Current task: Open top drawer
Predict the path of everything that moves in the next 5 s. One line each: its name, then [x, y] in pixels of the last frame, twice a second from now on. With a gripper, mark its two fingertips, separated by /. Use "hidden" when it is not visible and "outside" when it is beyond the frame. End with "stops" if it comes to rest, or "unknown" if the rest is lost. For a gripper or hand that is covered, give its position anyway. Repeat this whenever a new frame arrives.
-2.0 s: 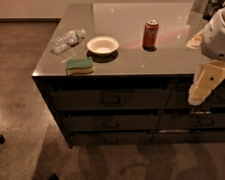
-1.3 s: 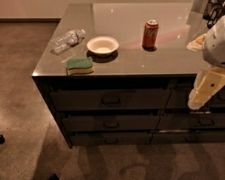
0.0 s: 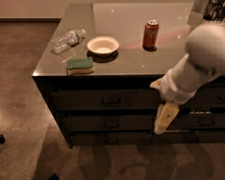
robot gripper: [151, 86]/[158, 132] [147, 91]/[152, 136] [146, 93]/[150, 137] [145, 88]/[142, 129] [142, 83]/[131, 119] [137, 80]/[126, 113] [134, 83]/[122, 109] [134, 86]/[123, 108] [134, 87]/[123, 109] [133, 86]/[122, 113] [133, 85]/[122, 117]

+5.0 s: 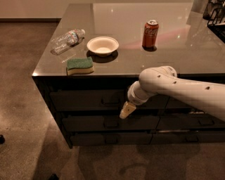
robot gripper: [133, 85]/[122, 117] [132, 84]/[122, 120] [131, 84]/[122, 118] [131, 83]/[124, 115] [134, 85]/[127, 108] [134, 86]/[128, 109] [134, 86]/[129, 109] [135, 85]/[129, 114] [135, 84]/[130, 117] [134, 84]/[133, 117] [133, 86]/[136, 117]

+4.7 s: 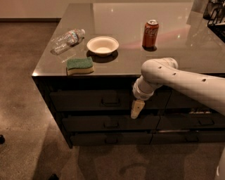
robot gripper: [133, 84]/[134, 117] [132, 87]/[137, 117] [132, 88]/[136, 113] [131, 88]/[135, 108] [131, 89]/[135, 108] [132, 89]/[136, 110] [132, 90]/[136, 112] [132, 89]/[142, 123] [132, 90]/[145, 124] [133, 89]/[146, 121] [136, 87]/[147, 120]

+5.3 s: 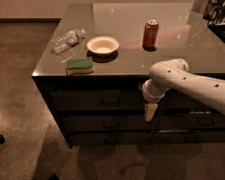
robot gripper: [139, 85]/[148, 120] [139, 86]/[146, 115] [140, 87]/[144, 110] [141, 87]/[142, 107] [141, 87]/[142, 107] [141, 87]/[142, 105] [141, 87]/[142, 107] [141, 87]/[146, 114] [142, 87]/[149, 119] stops

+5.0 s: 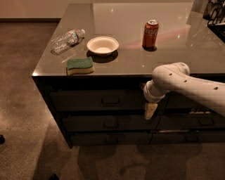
robot gripper: [140, 84]/[148, 118] [142, 88]/[145, 113] [142, 88]/[142, 105] [142, 88]/[142, 104] [142, 88]/[142, 103] [142, 88]/[142, 102] [142, 88]/[142, 102] [142, 87]/[144, 111] [142, 87]/[149, 121] [141, 85]/[148, 120] [138, 82]/[146, 118]

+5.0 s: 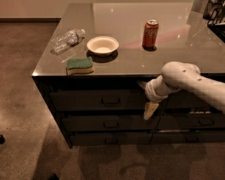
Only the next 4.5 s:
robot gripper: [138, 82]/[146, 118] [135, 86]/[144, 124] [131, 89]/[141, 130] [125, 96]/[135, 131] [118, 103]/[128, 131] [112, 107]/[122, 131] [107, 105]/[118, 130] [107, 102]/[118, 126] [110, 100]/[120, 124] [110, 101]/[119, 124]

